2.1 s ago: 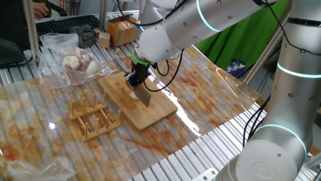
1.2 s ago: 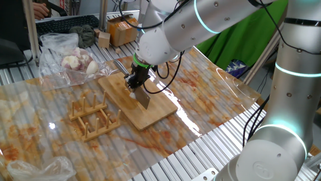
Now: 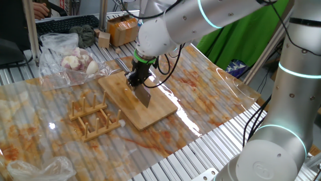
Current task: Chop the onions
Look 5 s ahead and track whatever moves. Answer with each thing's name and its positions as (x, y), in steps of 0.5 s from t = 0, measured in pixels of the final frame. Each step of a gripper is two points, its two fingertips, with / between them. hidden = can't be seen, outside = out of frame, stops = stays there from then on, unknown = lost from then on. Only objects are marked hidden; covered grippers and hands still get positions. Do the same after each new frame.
steel cleaver: (135, 86) (138, 84) (140, 82) (141, 82) (141, 84) (140, 85) (139, 86) (138, 87) (138, 89) (137, 88) (137, 85)
gripper: (133, 89)/(134, 89) (134, 85)/(134, 85) (138, 84)/(139, 84) (139, 84)/(139, 84) (138, 88)/(138, 88) (138, 90)/(138, 90) (138, 89)/(138, 89) (136, 89)/(136, 89) (136, 92)/(136, 92) (135, 91)/(135, 91) (136, 89)/(136, 89)

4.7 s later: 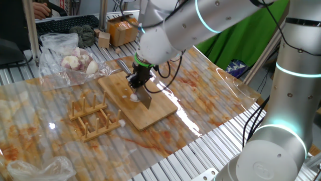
steel cleaver: (136, 87) (138, 84) (139, 84) (141, 83) (142, 83) (142, 84) (142, 87) stops
gripper: (135, 91)/(135, 90) (136, 87)/(136, 87) (139, 85)/(139, 85) (140, 85)/(140, 85) (140, 85)/(140, 85) (141, 86)/(141, 86) (140, 91)/(140, 91) stops

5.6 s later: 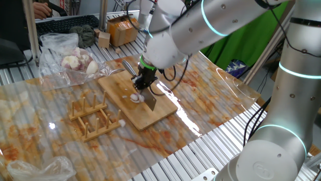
steel cleaver: (141, 89) (141, 89) (142, 87) (143, 84) (143, 83) (143, 83) (142, 83) (146, 83) stops
gripper: (140, 92)/(140, 91) (139, 91)/(140, 91) (140, 89)/(140, 89) (141, 86)/(142, 86) (142, 86)/(142, 86) (142, 86)/(142, 86) (141, 86)/(142, 86) (146, 87)/(146, 87) stops

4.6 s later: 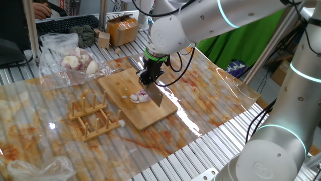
gripper: (146, 88)/(146, 88) (146, 88)/(146, 88) (146, 90)/(146, 90) (144, 93)/(145, 93) (145, 92)/(145, 92) (144, 95)/(144, 95) (142, 92)/(142, 92) (145, 88)/(145, 88) (148, 88)/(148, 88) (148, 90)/(148, 90) (147, 94)/(147, 94)

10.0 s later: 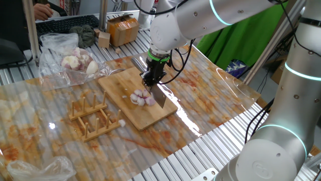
steel cleaver: (151, 86) (152, 87) (152, 89) (151, 90) (149, 92) (148, 86) (152, 86) (153, 88) stops
gripper: (149, 89)/(149, 89) (150, 91)/(150, 91) (149, 92)/(150, 92) (148, 96)/(149, 96) (146, 94)/(147, 94) (147, 89)/(147, 89) (150, 89)/(151, 89) (150, 91)/(150, 91) stops

